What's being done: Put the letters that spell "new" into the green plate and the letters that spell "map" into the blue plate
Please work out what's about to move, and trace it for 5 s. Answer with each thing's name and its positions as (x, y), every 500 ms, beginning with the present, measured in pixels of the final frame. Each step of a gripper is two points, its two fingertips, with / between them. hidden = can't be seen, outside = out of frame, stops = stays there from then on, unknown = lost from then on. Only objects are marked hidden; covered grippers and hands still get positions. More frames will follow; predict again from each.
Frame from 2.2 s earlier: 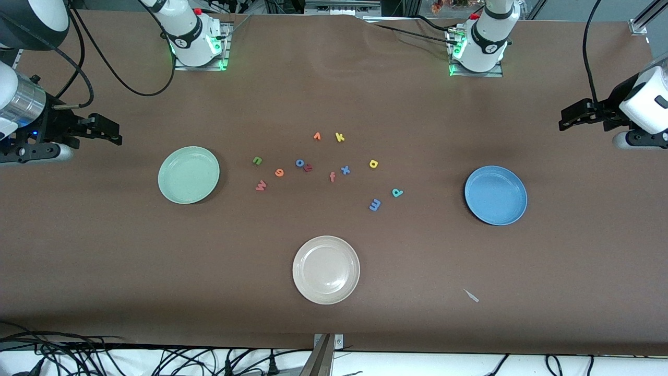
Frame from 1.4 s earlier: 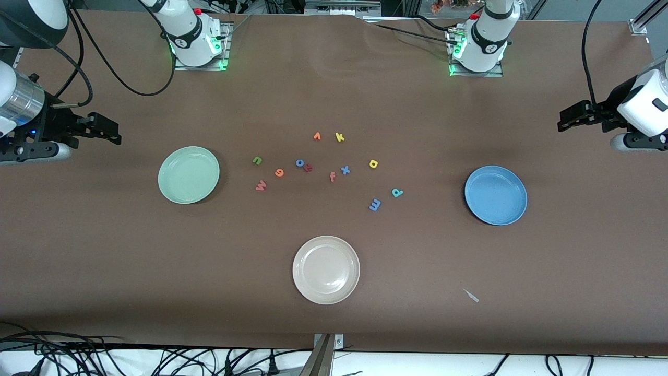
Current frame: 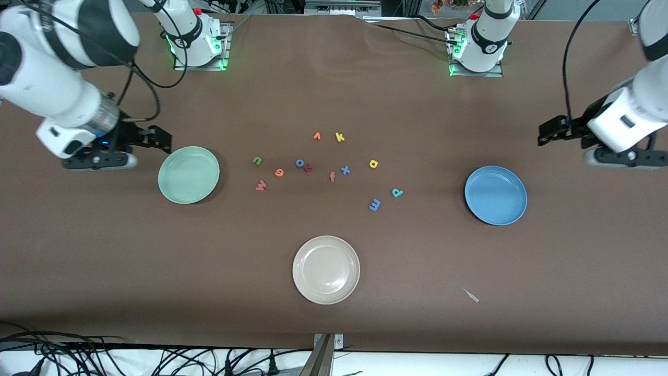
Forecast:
green letter n: (258, 161) (258, 161) hidden (258, 161) (258, 161) (258, 161) (258, 161) (258, 161) (258, 161) (252, 163) (209, 171)
robot's left gripper: (542, 140)/(582, 143) (462, 170)/(496, 179) (400, 184)/(429, 197) (373, 194)/(399, 208) (362, 193)/(386, 206) (363, 192)/(386, 205) (366, 195)/(382, 204) (372, 200)/(379, 204) (380, 207)/(387, 211) (425, 206)/(433, 210) (466, 196)/(472, 202)
robot's right gripper: (133, 152)/(168, 150) (195, 151)/(226, 155) (234, 156)/(259, 164) (242, 156)/(266, 165) (243, 155)/(267, 163) (244, 152)/(266, 160) (247, 154)/(268, 162) (250, 156)/(267, 162) (257, 160)/(264, 162) (250, 162)/(257, 164) (205, 168)/(213, 170)

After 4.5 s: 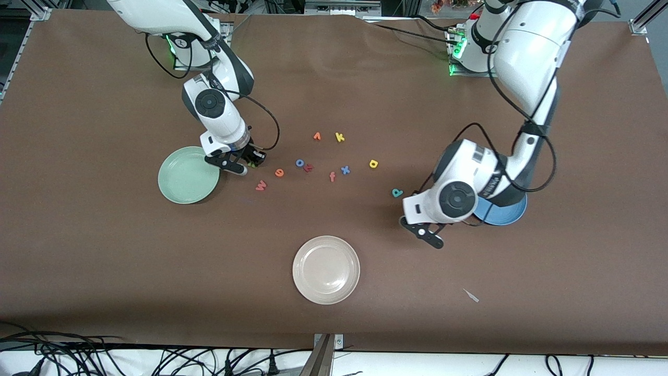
green letter n: (252, 163) (208, 171) hidden hidden (183, 182) stops
red letter w: (261, 186) (261, 186) (261, 186) (261, 186) (261, 186) (261, 186) (261, 186) (261, 186) (261, 186) (254, 187) (243, 188)
robot's left gripper: (426, 205)/(434, 210) (467, 196)/(473, 201) (479, 187)/(485, 193) (477, 182)/(487, 191) (460, 180)/(483, 198) (405, 180)/(428, 196) (384, 180)/(406, 194) (388, 183)/(409, 196) (389, 184)/(406, 194) (394, 189)/(401, 194) (400, 193)/(407, 197)
robot's right gripper: (250, 162)/(256, 164) (204, 168)/(212, 170) (180, 171)/(189, 172) (176, 170)/(197, 172) (211, 171)/(235, 176) (239, 179)/(262, 185) (247, 183)/(269, 189) (250, 184)/(271, 190) (257, 187)/(270, 190) (259, 188)/(266, 190) (216, 186)/(225, 187)

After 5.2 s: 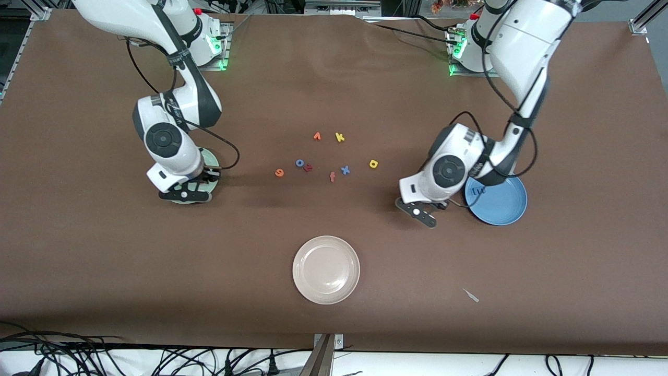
orange letter e: (279, 172) (279, 172) (279, 172) (279, 172) (279, 172) (279, 172) (279, 172) (279, 172) (263, 175) (248, 177) (229, 179)
yellow letter a: (374, 164) (374, 164) (374, 164) (374, 164) (374, 164) hidden hidden hidden hidden hidden (397, 178)
robot's left gripper: (420, 195)/(427, 200) (469, 192)/(475, 198) (493, 190)/(501, 200) (458, 182)/(478, 201) (403, 172)/(428, 182) (368, 159)/(394, 164) (360, 156)/(385, 159) (363, 157)/(383, 159) (366, 159)/(380, 161) (370, 160)/(377, 161) (401, 170)/(408, 172)
robot's right gripper: (197, 180)/(206, 181) (188, 165)/(202, 165) (214, 159)/(236, 163) (251, 157)/(272, 164) (270, 158)/(289, 167) (268, 162)/(288, 170) (268, 165)/(287, 172) (269, 167)/(286, 174) (273, 170)/(283, 174) (269, 174)/(276, 176) (220, 176)/(229, 178)

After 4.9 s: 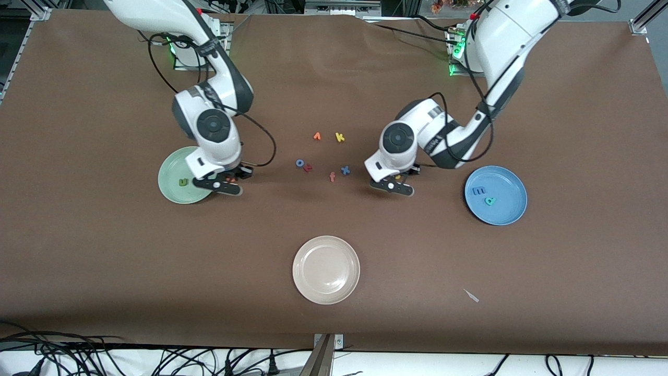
orange letter e: (234, 180) (196, 177) (192, 177) (195, 182) stops
yellow letter a: (397, 178) hidden hidden (484, 194) stops
robot's left gripper: (395, 169)/(403, 171) (453, 181)/(460, 185) (488, 183)/(495, 189) (499, 178)/(521, 195) (513, 179)/(540, 194) (548, 180)/(582, 188) (568, 150)/(611, 160) (566, 137)/(609, 147) (565, 143)/(608, 152) stops
robot's right gripper: (228, 176)/(236, 178) (188, 174)/(197, 175) (184, 173)/(197, 173) (177, 173)/(199, 174) (158, 166)/(184, 168) (115, 153)/(154, 152) (86, 141)/(127, 140) (75, 136)/(115, 135) (75, 133)/(115, 132) (72, 131)/(112, 131) (64, 129)/(106, 128)

